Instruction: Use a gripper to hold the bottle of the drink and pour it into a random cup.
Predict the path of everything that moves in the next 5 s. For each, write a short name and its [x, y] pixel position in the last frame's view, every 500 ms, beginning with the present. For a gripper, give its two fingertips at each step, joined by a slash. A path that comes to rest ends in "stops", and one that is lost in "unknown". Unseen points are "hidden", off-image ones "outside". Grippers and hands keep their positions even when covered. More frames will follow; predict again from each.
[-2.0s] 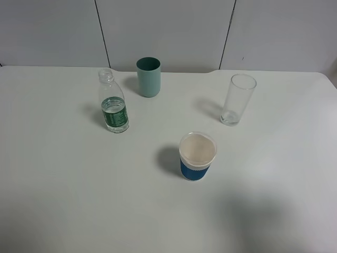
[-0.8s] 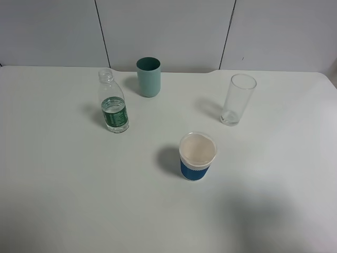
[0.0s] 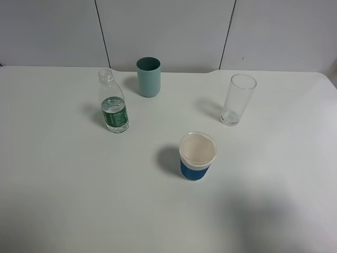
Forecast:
black robot gripper: outside outside outside outside outside [35, 125]/[3, 110] [50, 135]/[14, 112] [72, 143]/[37, 111] [90, 142]/[58, 107] [100, 135]/[68, 104] [116, 133]/[82, 105]

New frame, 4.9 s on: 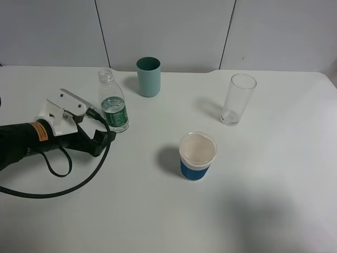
clear plastic bottle with green label: [113, 103] [113, 103] [113, 103] [113, 103] [113, 103] [113, 103] [113, 103] [112, 102] [112, 102] [111, 100] [97, 85]
black robot gripper: [115, 133]/[82, 105] [120, 131]/[86, 105] [125, 129]/[89, 105] [131, 122]/[95, 99] [136, 113]/[99, 92] [137, 112]/[101, 91] [137, 111]/[102, 92] [132, 110]/[107, 97] [131, 109]/[108, 98] [130, 107]/[106, 96] [118, 92]/[93, 82]

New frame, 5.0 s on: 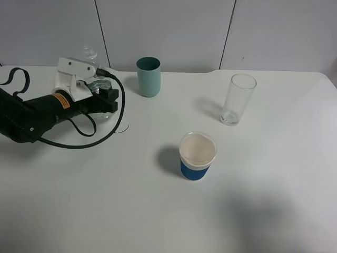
clear plastic bottle with green label: [97, 85] [101, 71] [100, 63] [99, 56] [99, 49] [99, 44] [101, 42] [105, 47] [111, 51] [113, 50] [113, 47]
black robot gripper: [118, 92]/[93, 82] [117, 80]/[94, 70] [116, 74]/[95, 61] [114, 68]/[96, 52] [113, 61]/[96, 44] [110, 56]/[96, 37] [112, 55]/[100, 32] [116, 60]/[106, 34] [121, 65]/[114, 37] [121, 64]/[116, 35] [120, 61]/[116, 33]

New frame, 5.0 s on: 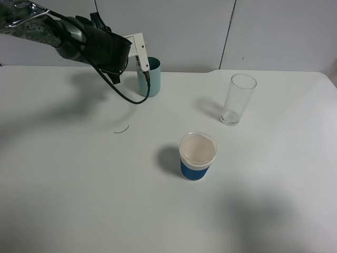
black robot gripper: [120, 61]/[116, 33] [115, 60]/[114, 31] [115, 59]/[115, 30] [114, 58]/[115, 29] stops

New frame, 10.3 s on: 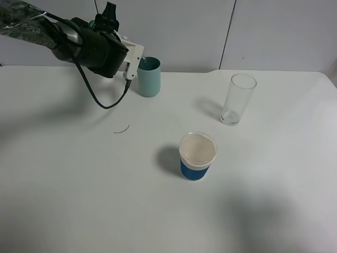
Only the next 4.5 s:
clear plastic bottle with green label: [112, 37] [112, 36] [113, 33] [114, 31] [114, 29] [114, 29] [114, 29] [119, 32] [123, 35] [138, 46]
black robot gripper: [111, 52]/[118, 24] [111, 50]/[120, 23] [110, 48]/[122, 21] [110, 45]/[124, 19] [111, 43]/[124, 17] [113, 44]/[121, 16] [121, 44]/[115, 16] [132, 44]/[116, 24] [144, 44]/[117, 32] [162, 56]/[132, 43]

